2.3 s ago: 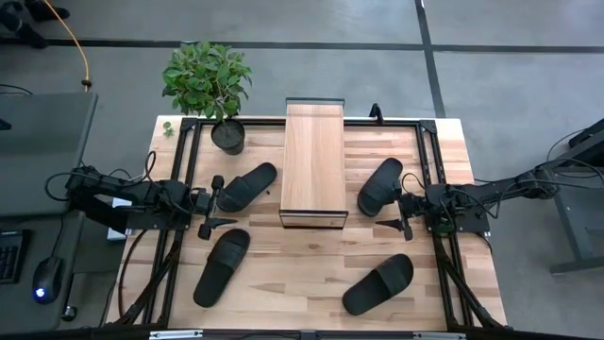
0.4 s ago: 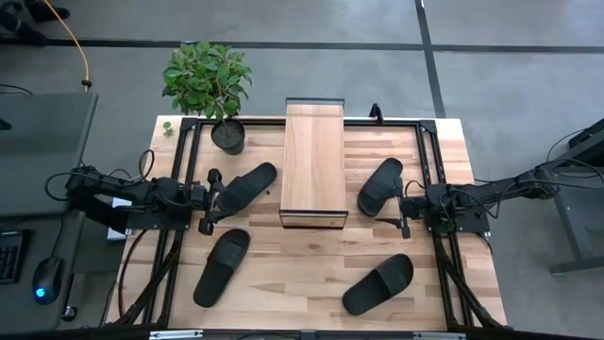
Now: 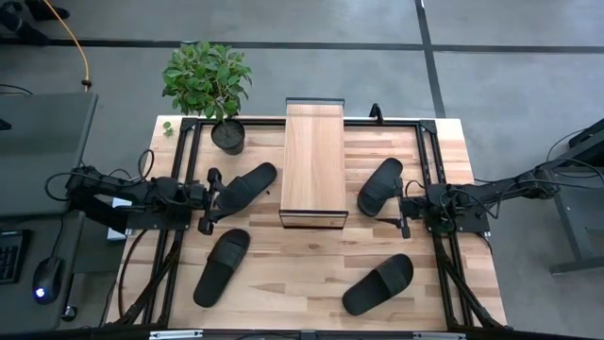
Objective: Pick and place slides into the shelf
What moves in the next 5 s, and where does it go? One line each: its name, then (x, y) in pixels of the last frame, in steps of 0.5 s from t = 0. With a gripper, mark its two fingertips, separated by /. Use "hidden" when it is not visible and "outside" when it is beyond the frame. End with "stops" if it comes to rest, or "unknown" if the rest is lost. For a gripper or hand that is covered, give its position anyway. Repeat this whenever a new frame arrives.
robot's left gripper: (241, 194)/(239, 211) (235, 186)/(234, 203) (235, 186)/(233, 203) (232, 183)/(230, 200) (231, 180)/(229, 197) (231, 175)/(230, 191) stops
robot's right gripper: (374, 219)/(371, 202) (383, 195)/(383, 177) (389, 191)/(388, 174) (395, 188)/(393, 170) (374, 188)/(376, 172) (357, 190)/(363, 174) (362, 194)/(370, 179) (369, 202)/(377, 188) (371, 211)/(379, 197) stops

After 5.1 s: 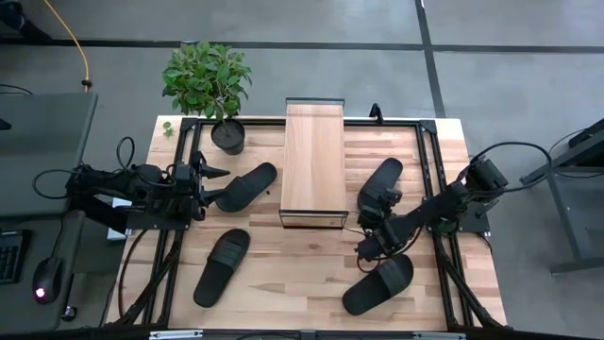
black slide sandal: (380, 187) (380, 187) (380, 185) (380, 182) (381, 180) (381, 179) (381, 178) (384, 177) (386, 173) (390, 161) (366, 162)
robot's right gripper: (373, 211)/(379, 197) (372, 206)/(377, 193) (375, 201)/(381, 189) (374, 196)/(382, 185) (374, 190)/(382, 181) (377, 188)/(380, 185) (379, 185)/(379, 185) (384, 178)/(384, 178) (386, 170)/(386, 170) (392, 157)/(392, 157) (378, 153)/(378, 153)

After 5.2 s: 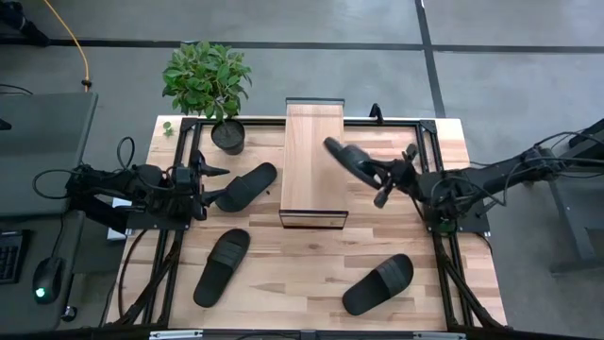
black slide sandal: (354, 163) (328, 189) (314, 201) (304, 205) (294, 210) (284, 217) (288, 216) (289, 215) (287, 211) stops
robot's left gripper: (231, 173)/(231, 190) (231, 184)/(229, 201) (237, 188)/(233, 206) (244, 185)/(241, 203) (247, 187)/(245, 206) (248, 196)/(243, 214) (248, 198)/(242, 216) (248, 198)/(243, 217) (248, 198)/(242, 216) (253, 199)/(248, 217) (256, 200)/(251, 218)
robot's right gripper: (366, 162)/(366, 162) (343, 185)/(343, 185) (334, 191)/(334, 191) (325, 197)/(325, 197) (314, 200)/(314, 200) (305, 207)/(305, 207) (307, 205)/(307, 205) (308, 205)/(308, 205) stops

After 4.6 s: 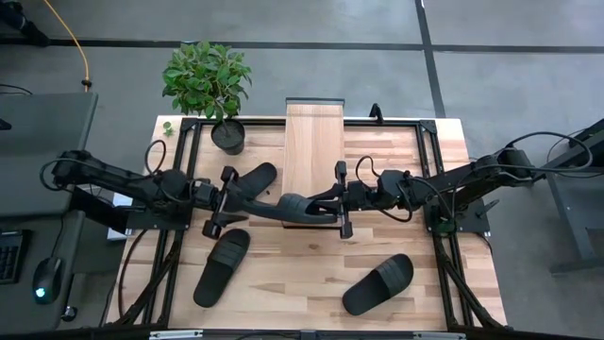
black slide sandal: (287, 210) (286, 209) (286, 209) (286, 209) (286, 210) (288, 203) (290, 187) (289, 188) (292, 190) (294, 186) (299, 180)
robot's left gripper: (255, 200)/(250, 218) (256, 200)/(251, 218) (259, 202)/(256, 213) (258, 205)/(257, 211) (258, 205)/(257, 211) (259, 204)/(258, 211) (262, 195)/(261, 201) (262, 191)/(262, 196) (263, 191)/(263, 195) (263, 189)/(263, 191) (268, 177)/(268, 179)
robot's right gripper: (308, 200)/(308, 200) (308, 200)/(308, 200) (308, 201)/(308, 201) (308, 202)/(308, 202) (308, 206)/(307, 198) (316, 199)/(316, 185) (332, 200)/(333, 186) stops

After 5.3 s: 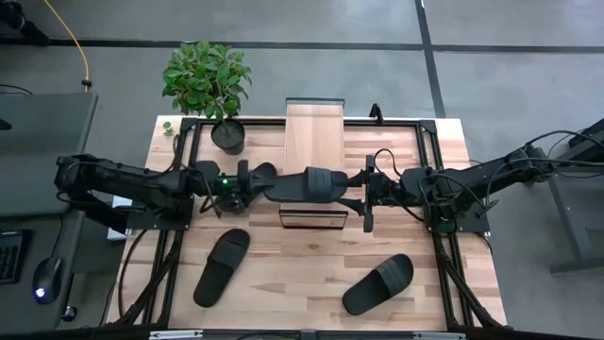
robot's left gripper: (275, 183)/(275, 186) (279, 189)/(278, 191) (279, 193)/(279, 196) (280, 194)/(279, 197) (280, 195)/(279, 197) (280, 193)/(278, 199) (280, 191)/(277, 202) (279, 189)/(274, 201) (273, 181)/(270, 194) (258, 179)/(256, 193) (254, 190)/(250, 206)

